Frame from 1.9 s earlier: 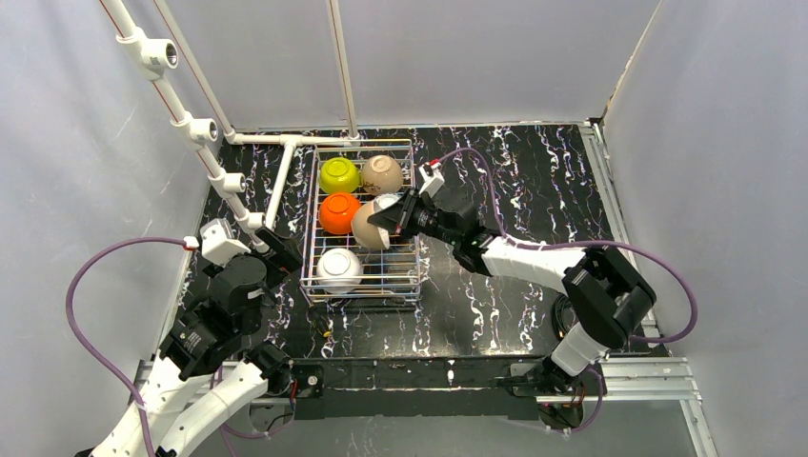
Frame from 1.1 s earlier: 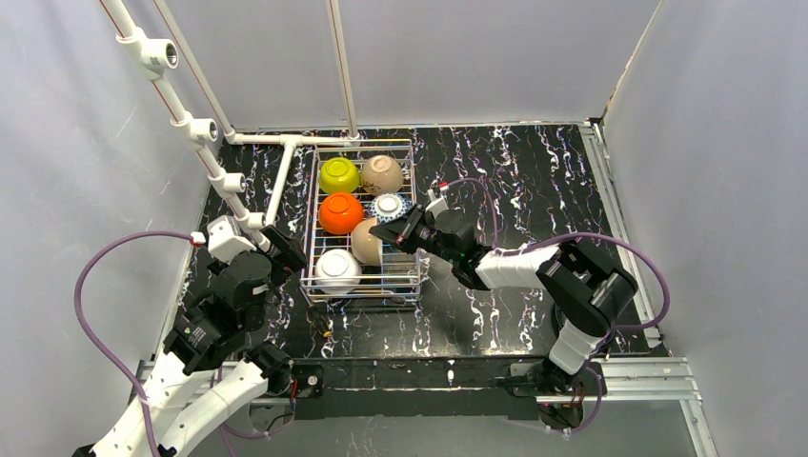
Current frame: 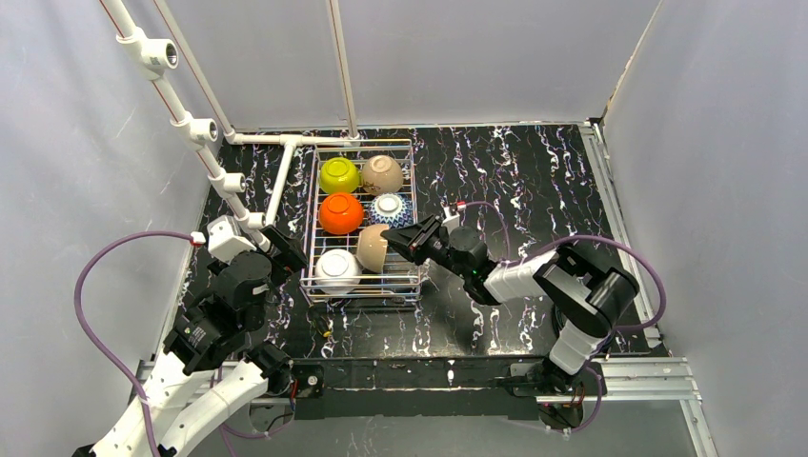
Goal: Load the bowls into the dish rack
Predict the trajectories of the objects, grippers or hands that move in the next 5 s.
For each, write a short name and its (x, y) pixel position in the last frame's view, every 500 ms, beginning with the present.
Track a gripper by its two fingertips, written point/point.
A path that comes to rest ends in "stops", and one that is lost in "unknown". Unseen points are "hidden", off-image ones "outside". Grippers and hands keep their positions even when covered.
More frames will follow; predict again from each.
beige bowl with white interior: (372, 247) (376, 246) (380, 247) (383, 247) (381, 248) (376, 250) (378, 248) (371, 238) (365, 231) stops
robot's left gripper: (266, 259)/(299, 239) (266, 259)/(299, 239) (266, 259)/(299, 239) (269, 258)/(302, 239) (276, 256)/(310, 240) (278, 256)/(313, 240) (279, 256)/(314, 240) (279, 256)/(314, 240) (283, 256)/(318, 241) (261, 263)/(294, 243) (260, 264)/(294, 243)
robot's right gripper: (383, 233)/(384, 237) (390, 234)/(394, 241) (395, 237)/(397, 239) (396, 242)/(396, 242) (392, 245)/(392, 245) (392, 248)/(392, 248) (396, 244)/(397, 248) (395, 245)/(396, 248) (367, 226)/(380, 224) (339, 246)/(358, 237) (346, 239)/(347, 238)

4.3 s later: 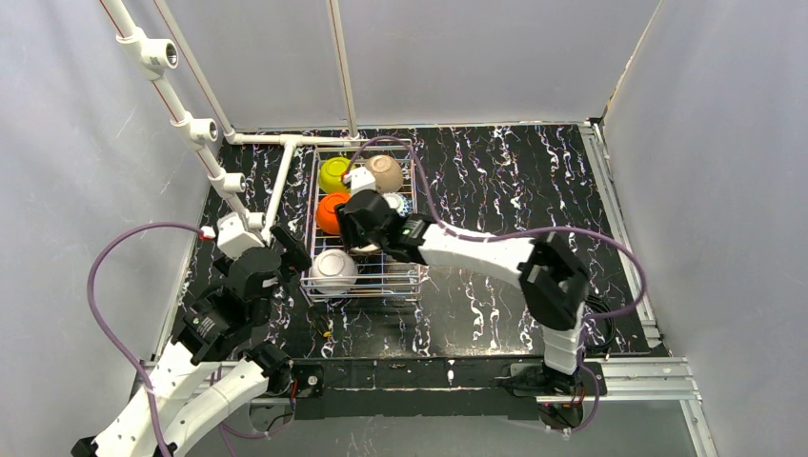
beige bowl with white interior: (365, 232) (367, 231) hidden hidden (365, 249) (366, 249) (374, 251) (381, 251) (388, 251) stops
robot's left gripper: (268, 261)/(303, 242) (260, 264)/(294, 243) (261, 264)/(295, 243) (272, 260)/(306, 242) (291, 259)/(325, 245) (315, 258)/(347, 248) (333, 258)/(366, 249) (341, 258)/(373, 250) (345, 258)/(378, 251) (350, 255)/(383, 248) (356, 254)/(386, 247)
robot's right gripper: (340, 233)/(358, 226) (345, 242)/(353, 239) (346, 233)/(347, 233) (373, 230)/(373, 230) (366, 234)/(366, 235) (374, 234)/(374, 234) (382, 235)/(382, 239) (390, 232)/(393, 240) (394, 229)/(404, 241) (402, 228)/(416, 241) (403, 231)/(420, 242)

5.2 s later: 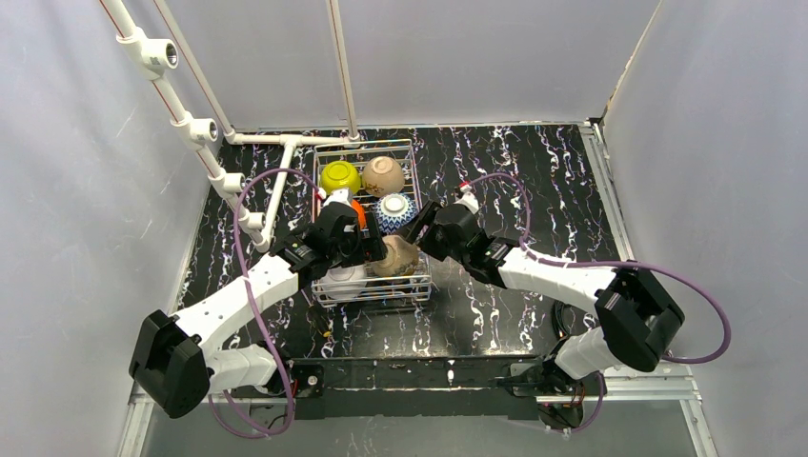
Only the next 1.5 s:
robot's left gripper: (357, 255)/(387, 248) (358, 251)/(388, 244) (314, 240)/(352, 234) (234, 254)/(276, 249)
robot's right gripper: (400, 229)/(419, 241) (400, 229)/(424, 240) (448, 215)/(484, 221) (562, 187)/(609, 202)

